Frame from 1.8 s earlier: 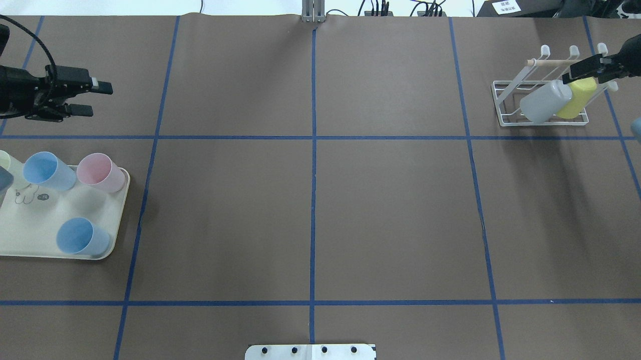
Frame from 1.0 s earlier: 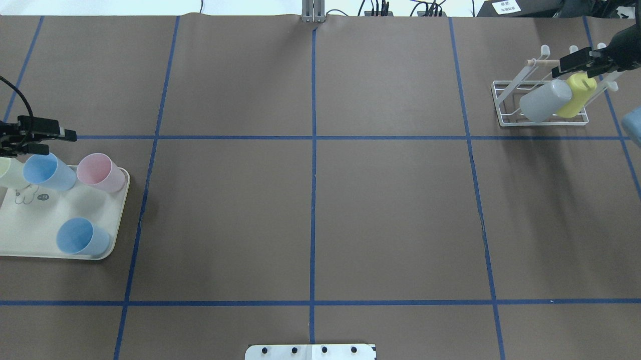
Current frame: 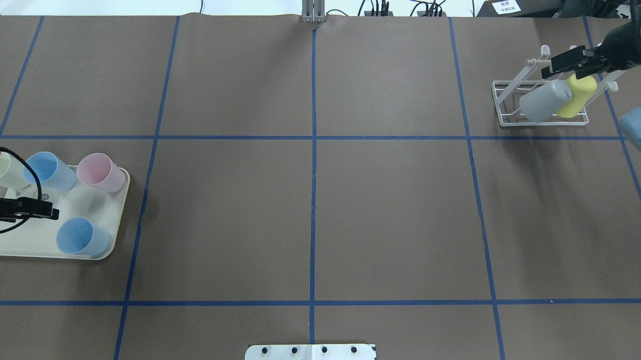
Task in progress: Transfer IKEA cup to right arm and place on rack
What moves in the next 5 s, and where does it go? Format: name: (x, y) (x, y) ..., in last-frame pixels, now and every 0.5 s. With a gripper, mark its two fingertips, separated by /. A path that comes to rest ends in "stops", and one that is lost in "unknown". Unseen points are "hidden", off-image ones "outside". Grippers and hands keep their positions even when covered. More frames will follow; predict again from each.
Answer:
light blue cup: (83, 237) (83, 237) (83, 237) (86, 229) (100, 219) (198, 184) (286, 171) (334, 166) (340, 165) (346, 176) (348, 176)
robot's left gripper: (17, 217)/(56, 215) (34, 232)/(70, 232) (53, 238)/(71, 238) (66, 236)/(67, 236) (99, 207)/(100, 207) (204, 185)/(205, 184) (271, 187)/(272, 186) (316, 187)/(316, 186) (326, 196)/(326, 195) (331, 201)/(331, 200) (332, 200)/(332, 199)
robot's right gripper: (544, 75)/(575, 75) (553, 86)/(584, 86) (559, 96)/(591, 98) (554, 94)/(585, 96) (530, 90)/(562, 95) (487, 99)/(518, 111) (449, 117)/(469, 138) (419, 132)/(429, 151) (386, 150)/(384, 166) (370, 155)/(364, 174) (368, 161)/(359, 180)

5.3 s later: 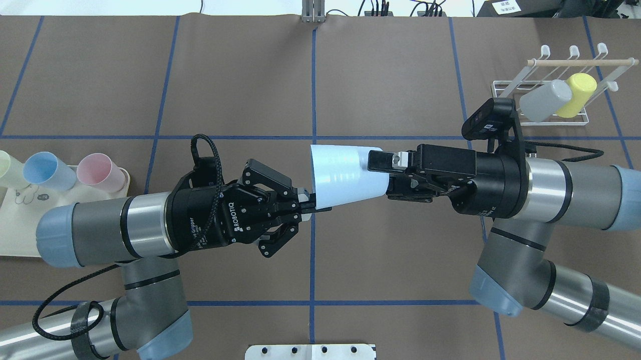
light blue cup: (349, 176) (353, 173) (378, 157) (446, 115) (513, 73) (566, 73) (616, 82) (633, 84) (630, 82) (626, 81) (620, 80)
robot's left gripper: (332, 201)/(332, 199) (332, 206)/(330, 195) (304, 191)/(293, 136) (251, 152)/(249, 107) (183, 108)/(199, 74) (126, 84)/(154, 62) (76, 77)/(112, 65) (51, 87)/(90, 81) stops
robot's right gripper: (367, 160)/(357, 178) (360, 161)/(354, 176) (390, 142)/(384, 156) (456, 92)/(461, 103) (540, 52)/(554, 63) (605, 55)/(630, 56) outside (637, 64)/outside (633, 65)/outside (631, 70)/outside (621, 70)/outside

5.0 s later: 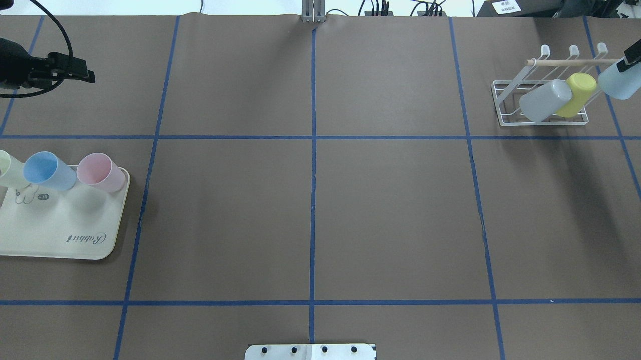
light blue cup: (620, 80) (620, 82) (609, 94) (607, 95) (606, 95) (606, 95) (606, 95) (606, 95) (606, 95) (606, 95) hidden
cream white cup: (9, 171) (9, 171) (9, 171) (9, 171) (9, 171) (9, 171) (9, 171) (9, 171) (3, 154) hidden (32, 99)
robot's left gripper: (52, 85)/(92, 78) (53, 84)/(92, 78) (52, 85)/(92, 78) (36, 91)/(77, 89) outside/(11, 123) outside outside outside outside outside outside
robot's right gripper: (621, 70)/outside (618, 75)/outside (606, 80)/(634, 74) (598, 73)/(632, 67) (581, 67)/(615, 64) (574, 72)/(606, 70) (574, 79)/(606, 77) (570, 85)/(601, 82) (564, 87)/(595, 83) (547, 82)/(579, 80) (461, 97)/(495, 103)

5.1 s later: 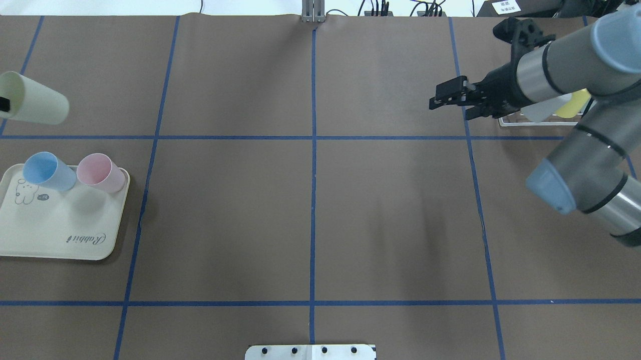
cream white cup: (32, 99) (162, 111) (234, 126) (270, 133) (278, 152) (286, 164) (292, 168) (318, 154) (382, 107) (462, 62) (541, 34)
robot's left gripper: (11, 108)/(12, 107) (148, 127)/(149, 126) (231, 148)/(231, 147) (253, 156)/(254, 154) (264, 177)/(264, 175) (275, 191)/(275, 189) (282, 196)/(282, 194) (266, 183)/(253, 141) (204, 152)/(197, 111) (176, 129)/(185, 97) (159, 118)/(176, 92)
robot's right gripper: (434, 105)/(467, 115) (370, 130)/(392, 153) (341, 142)/(352, 172) (330, 138)/(334, 171) (306, 131)/(306, 168) (299, 137)/(299, 172) (295, 140)/(296, 167) (306, 130)/(305, 157) (366, 85)/(372, 102) (454, 46)/(469, 56) (544, 15)/(568, 17)

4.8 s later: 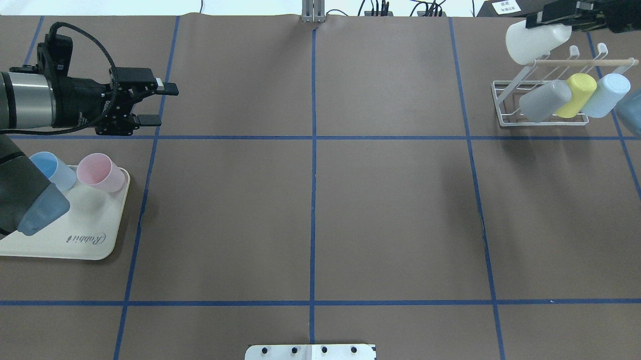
cream white cup: (537, 39) (549, 24) (561, 9) (558, 15) (551, 27) (553, 37) (548, 46) (542, 54) (538, 59) stops
robot's left gripper: (162, 119)/(177, 91) (151, 118)/(170, 94) (99, 100)/(127, 84) (65, 87)/(98, 79) (62, 87)/(95, 79) (61, 89)/(93, 81) (42, 87)/(76, 82) (0, 109)/(39, 109) outside/(33, 146) (8, 163)/(44, 164) (38, 174)/(41, 175)
robot's right gripper: (527, 23)/(548, 28) outside outside (540, 7)/(567, 8) (536, 19)/(562, 19) (538, 30)/(564, 29) (539, 39)/(565, 37) (534, 44)/(561, 42) (527, 46)/(562, 43) (523, 34)/(559, 31) (539, 3)/(575, 3)

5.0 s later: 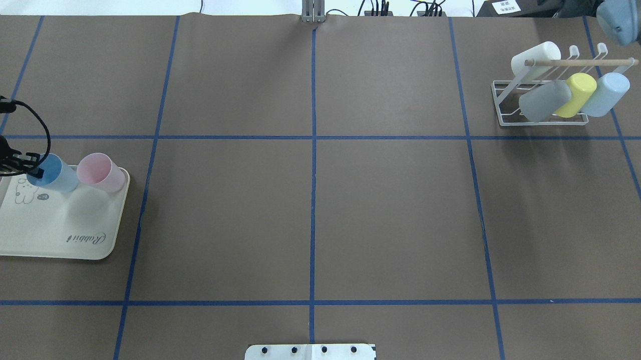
light blue cup: (52, 173) (60, 158) (76, 138) (167, 142) (251, 147) (278, 158) (305, 159) (320, 165) (329, 171) (330, 181) (326, 183)
robot's left gripper: (38, 174)/(41, 174) (21, 163)/(22, 163) (59, 147)/(60, 146) (171, 148)/(172, 148) (239, 165)/(240, 164) (272, 179)/(272, 178) (299, 181)/(299, 180) (313, 188)/(313, 187) (322, 194)/(322, 192) (323, 203)/(323, 201) (323, 206)/(323, 203)
robot's right gripper: (538, 3)/(575, 3) (534, 21)/(571, 27) (483, 67)/(521, 79) (414, 95)/(449, 116) (407, 107)/(428, 135) (386, 126)/(395, 156) (364, 138)/(364, 167) (351, 151)/(344, 180) (345, 159)/(337, 188) (340, 161)/(334, 185) (339, 162)/(333, 184)

